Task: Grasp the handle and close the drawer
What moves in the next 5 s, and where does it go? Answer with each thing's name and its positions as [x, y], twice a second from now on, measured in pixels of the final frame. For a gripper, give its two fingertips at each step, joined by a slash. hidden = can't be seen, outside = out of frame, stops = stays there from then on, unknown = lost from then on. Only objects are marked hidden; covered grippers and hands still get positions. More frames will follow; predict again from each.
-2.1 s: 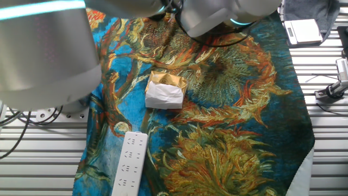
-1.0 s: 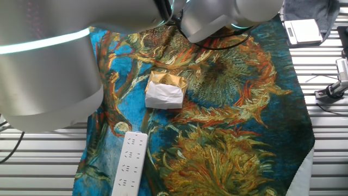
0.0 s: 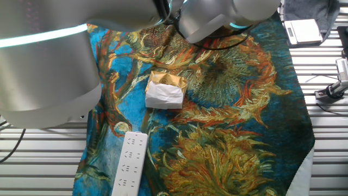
gripper: [210, 24]/[226, 22] [210, 24]/[226, 22] [213, 23]/[222, 22] [216, 23]/[220, 22] [217, 23]/[219, 23] [217, 23]/[219, 23] [217, 23]/[219, 23] [217, 23]/[219, 23] [218, 25]/[218, 25] [217, 25]/[218, 24] [215, 24]/[220, 24]

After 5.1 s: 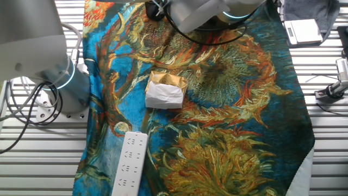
gripper: [212, 24]/[223, 24] [206, 23]/[229, 23] stops

